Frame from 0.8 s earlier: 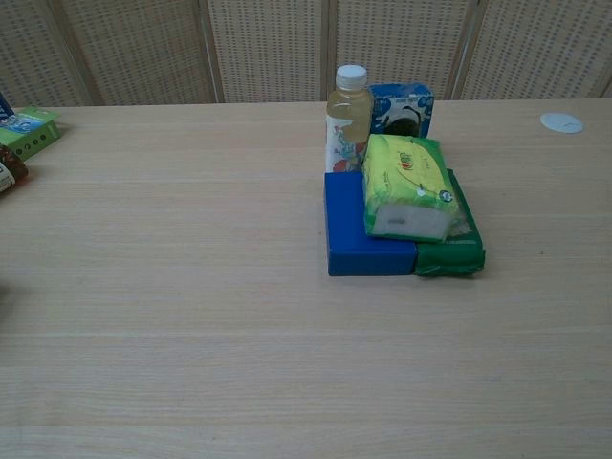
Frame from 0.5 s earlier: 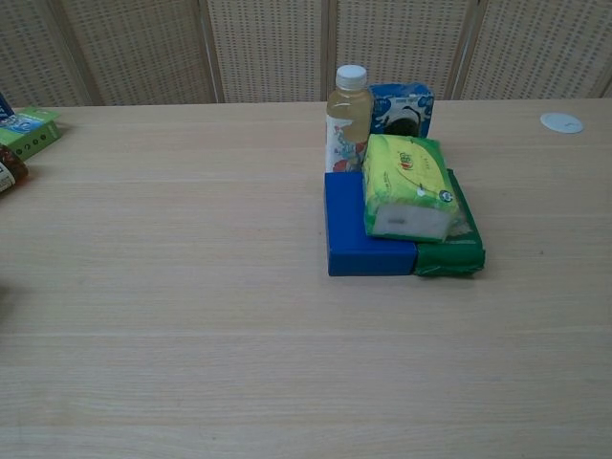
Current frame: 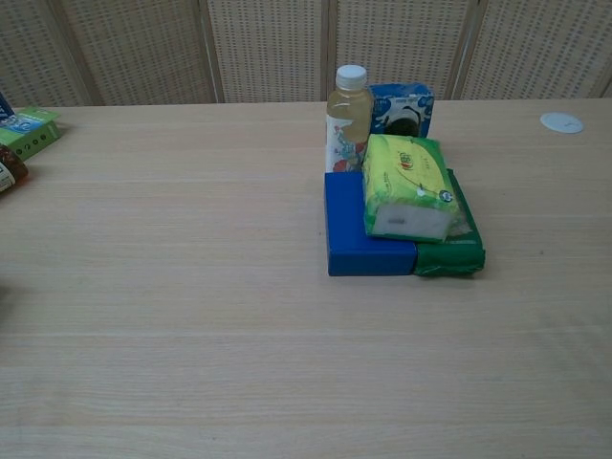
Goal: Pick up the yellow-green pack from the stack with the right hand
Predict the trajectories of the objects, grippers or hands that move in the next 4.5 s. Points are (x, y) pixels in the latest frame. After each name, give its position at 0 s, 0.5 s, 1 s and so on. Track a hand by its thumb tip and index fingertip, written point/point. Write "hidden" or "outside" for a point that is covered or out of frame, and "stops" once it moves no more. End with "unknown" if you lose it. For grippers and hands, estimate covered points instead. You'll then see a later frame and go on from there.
yellow-green tissue pack: (408, 187) (408, 187) (408, 187) (408, 187) (408, 187) (413, 187) (416, 183) (422, 175) (427, 148) (426, 69)
right robot hand: outside (538, 244)/(469, 117) (441, 242)/(385, 123) (373, 210)/(349, 92) (368, 203)/(361, 95) (381, 211)/(376, 113) (394, 221)/(390, 127) (402, 211)/(401, 124) (406, 180)/(408, 97) (403, 102)/(408, 10)

